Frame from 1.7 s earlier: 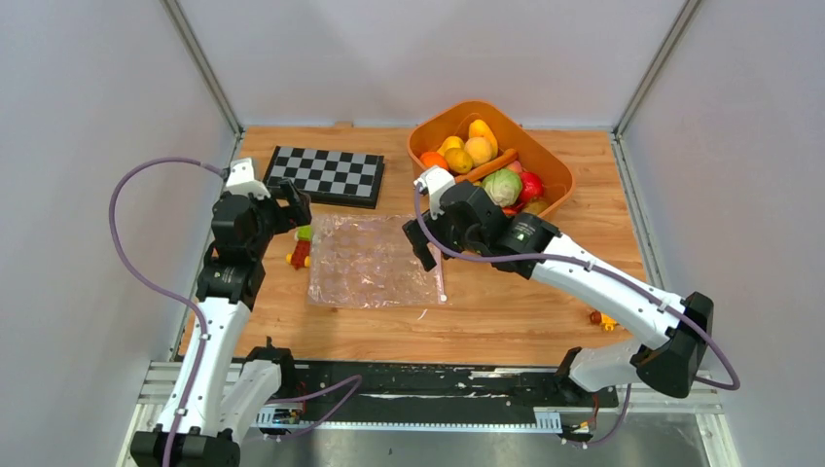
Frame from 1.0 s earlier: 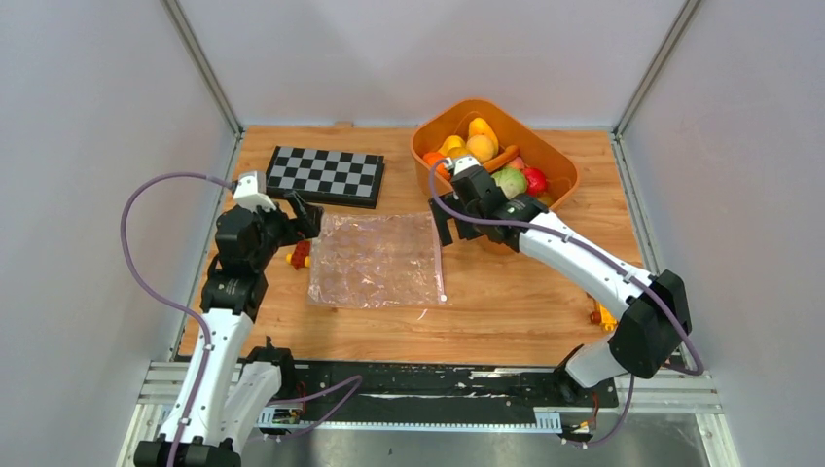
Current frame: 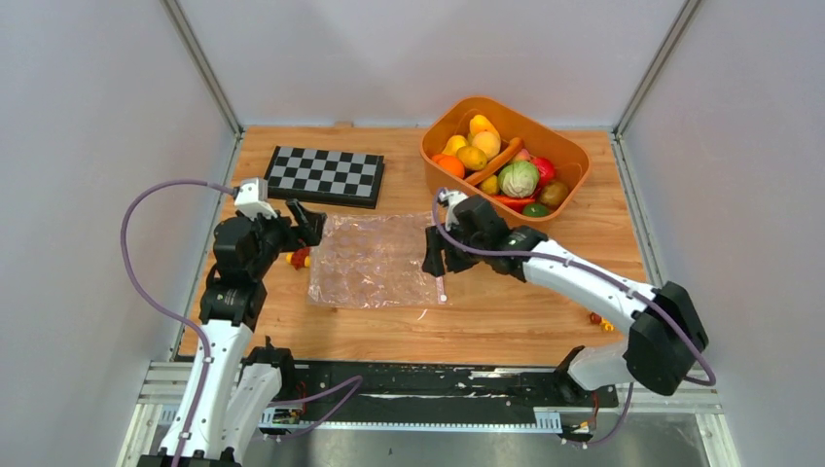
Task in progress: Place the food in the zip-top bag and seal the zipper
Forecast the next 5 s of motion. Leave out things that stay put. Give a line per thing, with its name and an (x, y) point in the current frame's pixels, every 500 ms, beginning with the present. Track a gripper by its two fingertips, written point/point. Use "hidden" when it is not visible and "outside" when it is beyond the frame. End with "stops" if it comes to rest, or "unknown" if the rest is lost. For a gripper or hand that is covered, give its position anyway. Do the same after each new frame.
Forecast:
clear zip-top bag: (376, 261) (376, 261) (376, 259) (375, 255) (372, 258) (368, 269) (365, 279) (365, 279) (367, 278) (369, 281) (371, 289)
robot's left gripper: (291, 219)/(323, 214) (295, 226)/(327, 222) (295, 227)/(327, 223) (293, 227)/(325, 224) (317, 231)/(344, 231) (366, 243)/(388, 250) (387, 247)/(406, 252) (394, 250)/(409, 254) (397, 252)/(398, 252) stops
robot's right gripper: (425, 266)/(445, 260) (432, 271)/(450, 269) (434, 274)/(442, 273) (433, 270)/(434, 270) (431, 268)/(431, 267) (412, 285)/(413, 284) (409, 290)/(410, 289) (409, 289)/(409, 288) (411, 286)/(411, 286) (411, 286)/(413, 284) (421, 275)/(437, 268)

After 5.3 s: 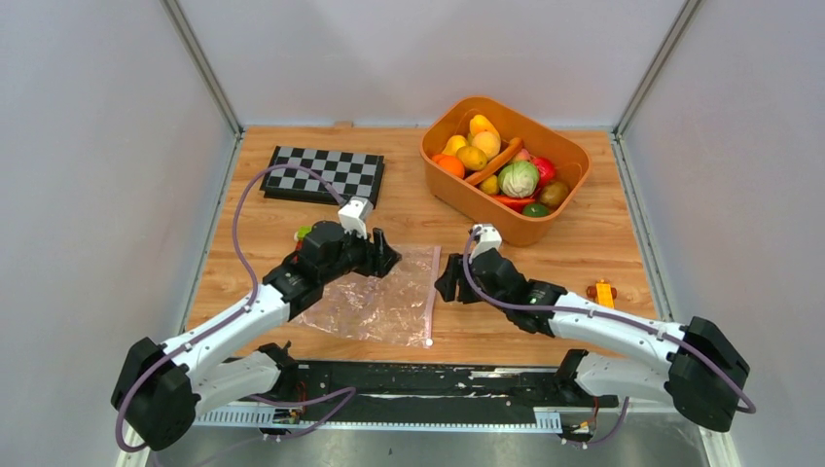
robot's left gripper: (381, 250)/(400, 256) (367, 249)/(393, 256) (367, 251)/(393, 258) (367, 254)/(392, 260) (367, 251)/(393, 257) (377, 261)/(401, 269) (394, 296)/(418, 311) (408, 298)/(429, 312) (416, 303)/(422, 307) (420, 304)/(420, 304) (424, 294)/(424, 294)
robot's right gripper: (436, 284)/(456, 282) (431, 298)/(450, 299) (428, 295)/(440, 296) (425, 306)/(429, 306) (421, 298)/(422, 298) (423, 294)/(424, 294) (470, 273)/(488, 278) (485, 282)/(502, 288) (479, 288)/(494, 293) (465, 294)/(476, 297) (434, 292)/(443, 295)

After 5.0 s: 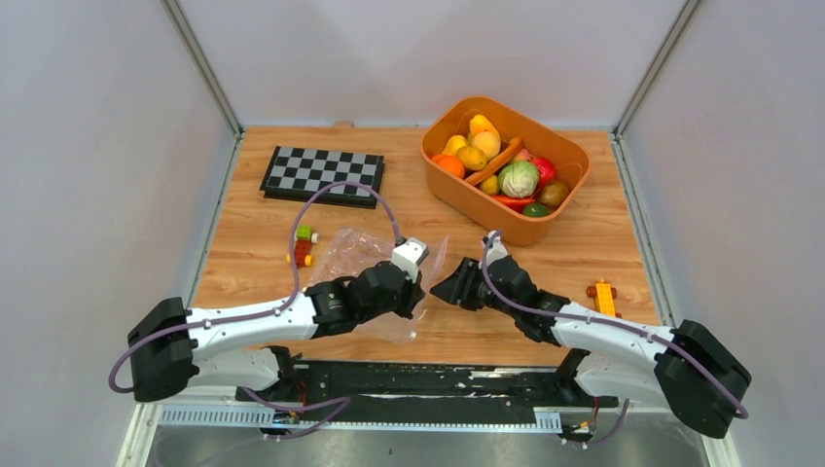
clear zip-top bag: (375, 284) (376, 284) (376, 284) (373, 290) (364, 300) (361, 298) stops
robot's left gripper: (423, 293)/(423, 293) (422, 292)/(422, 292) (421, 292)/(421, 292) (421, 292)/(421, 292) (417, 296)/(417, 296) (413, 302)/(413, 302) (412, 304)/(412, 304) (408, 299)/(409, 299) (400, 304)/(417, 314) (404, 312)/(425, 325) (412, 313)/(419, 317)
robot's right gripper: (431, 290)/(440, 293) (430, 276)/(434, 278) (435, 271)/(438, 272) (431, 277)/(434, 278) (429, 280)/(429, 280) (423, 292)/(429, 293) (413, 290)/(416, 291) (421, 291)/(422, 291) (429, 297)/(434, 299) (448, 290)/(456, 292) (457, 295)/(465, 298)

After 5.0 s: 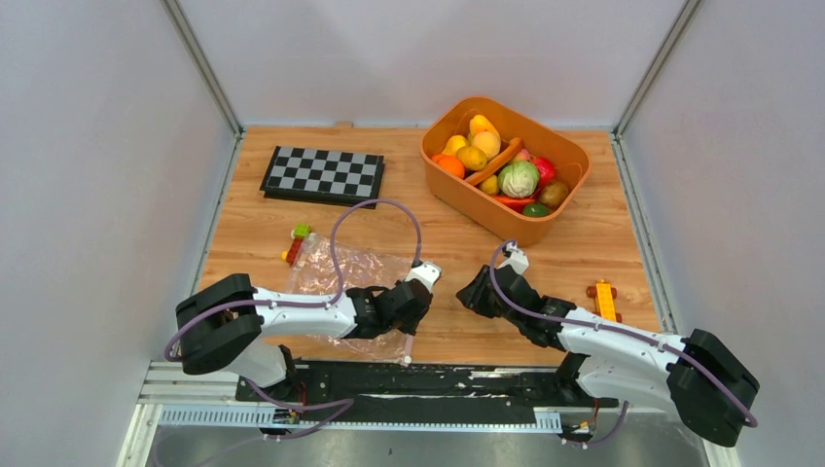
clear zip-top bag: (355, 298) (352, 294) (351, 292) (349, 292) (351, 287) (360, 279) (369, 275) (374, 274) (377, 264) (371, 260) (370, 258)
robot's left gripper: (412, 312)/(419, 317) (413, 312)/(413, 312) (410, 305)/(410, 305) (406, 303)/(406, 303) (396, 299)/(411, 308) (391, 290)/(412, 301) (395, 288)/(413, 297) (396, 282)/(396, 282) (391, 265)/(391, 265) (386, 262)/(386, 262) (385, 261)/(385, 261)
robot's right gripper: (458, 295)/(465, 298) (447, 299)/(455, 302) (425, 301)/(437, 305) (407, 301)/(412, 303) (404, 296)/(405, 296) (413, 285)/(414, 285) (417, 286)/(418, 286) (434, 291)/(435, 291) (431, 275)/(447, 272) (494, 179)/(516, 185) (484, 219)/(506, 222)

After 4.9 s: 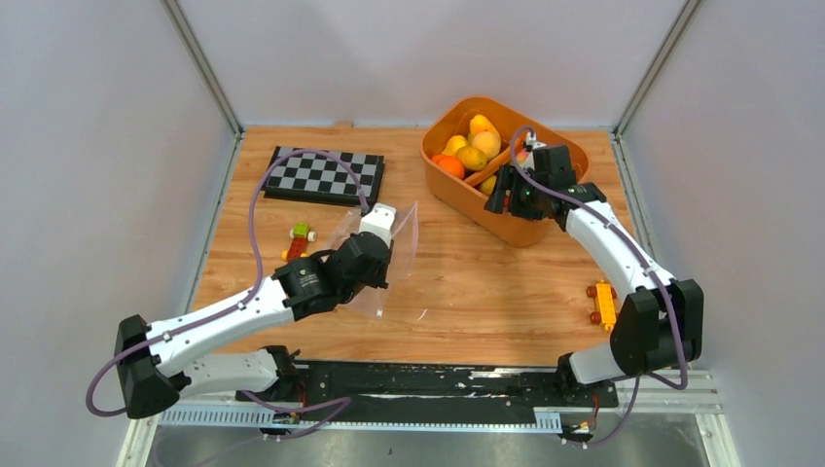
clear zip-top bag: (370, 258) (371, 258) (377, 262) (379, 263) (379, 263) (379, 263) (382, 263) (384, 263) (382, 265) (383, 265) (389, 259)
orange plastic basket: (505, 170) (516, 210) (518, 219) stops
orange and maroon food slice: (495, 161) (505, 202) (507, 212) (506, 212) (506, 211) (510, 191) (487, 205) (467, 213) (456, 205) (451, 210) (443, 213)
robot's left gripper: (385, 260)/(385, 260) (385, 261)/(385, 261) (391, 265)/(391, 265) (394, 267)/(394, 267) (393, 267)/(393, 267) (393, 266)/(393, 266) (400, 265)/(400, 265) (406, 264)/(406, 264) (405, 264)/(405, 264) (405, 265)/(405, 265) (414, 249)/(414, 249)
robot's right gripper: (486, 207)/(510, 211) (488, 268)/(511, 270) (521, 176)/(548, 187) (526, 190)/(546, 204) (528, 198)/(529, 199) (549, 172)/(550, 173) (535, 174)/(537, 175) (491, 187)/(494, 187) (488, 179)/(490, 179) (481, 179)/(484, 180) (473, 186)/(476, 187)

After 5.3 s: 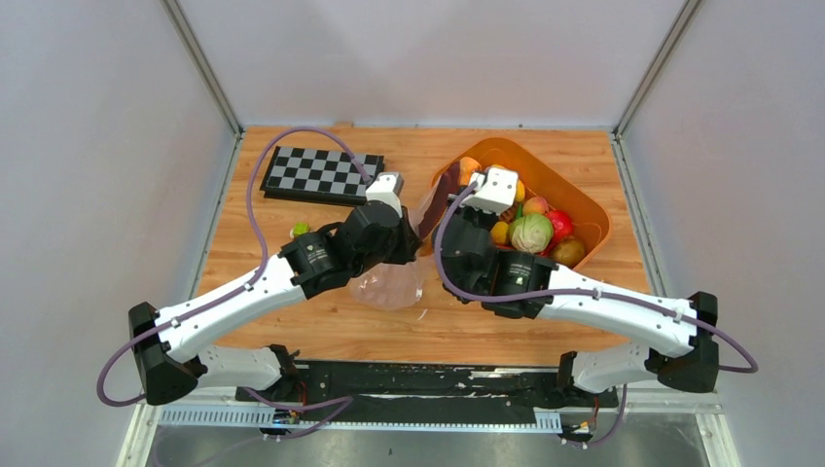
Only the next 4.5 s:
clear zip-top bag: (394, 253) (403, 255) (396, 262) (387, 270) (384, 273) stops
orange and maroon food slice: (438, 214) (406, 258) (392, 270) (379, 280) (375, 283) stops
green cabbage: (531, 232) (531, 232) (531, 232) (531, 232) (531, 232) (531, 232) (530, 232) (528, 232) (522, 222) (498, 224)
robot's left gripper: (420, 241)/(420, 241) (407, 229)/(407, 229) (393, 238)/(393, 238) (392, 247)/(392, 247) (395, 251)/(395, 251) stops
robot's right gripper: (464, 189)/(466, 190) (418, 198)/(459, 189) (483, 185)/(518, 186) (510, 219)/(550, 226) (517, 229)/(557, 239) (512, 236)/(550, 246) (516, 220)/(551, 235) (524, 226)/(541, 233) (519, 217)/(536, 225) (497, 219)/(509, 223)

